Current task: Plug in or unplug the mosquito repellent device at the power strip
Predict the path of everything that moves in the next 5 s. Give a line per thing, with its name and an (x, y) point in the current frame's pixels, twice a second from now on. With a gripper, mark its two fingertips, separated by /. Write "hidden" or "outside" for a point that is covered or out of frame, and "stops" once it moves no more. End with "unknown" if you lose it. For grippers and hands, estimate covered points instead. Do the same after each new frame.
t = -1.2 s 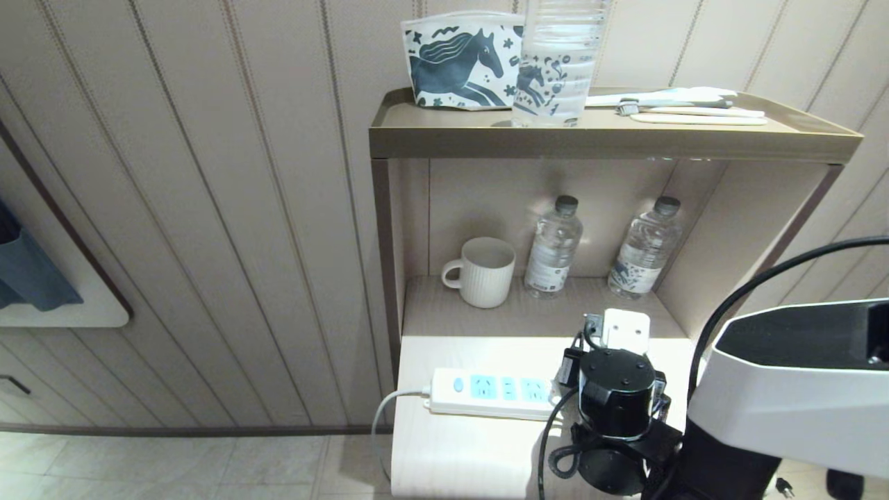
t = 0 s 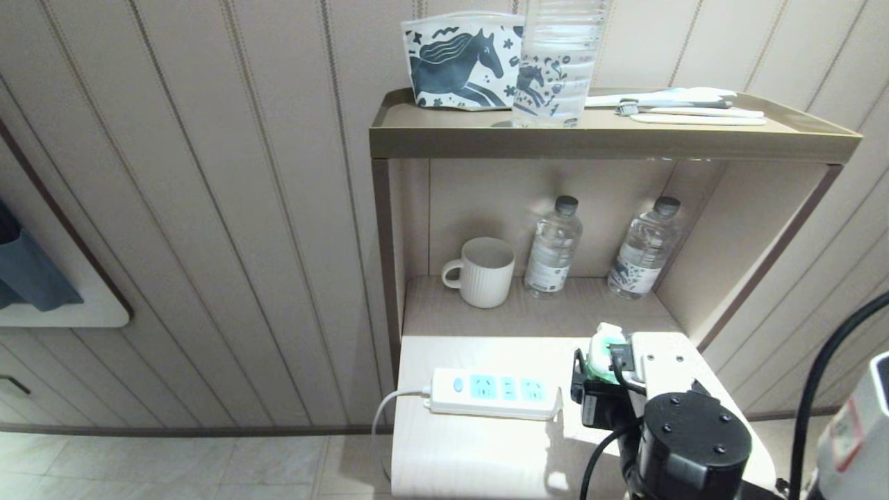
robot's right gripper: (576, 363)/(665, 365) (607, 365)/(680, 361) (690, 398)/(693, 397) (792, 410)/(796, 409) outside outside outside outside outside outside outside

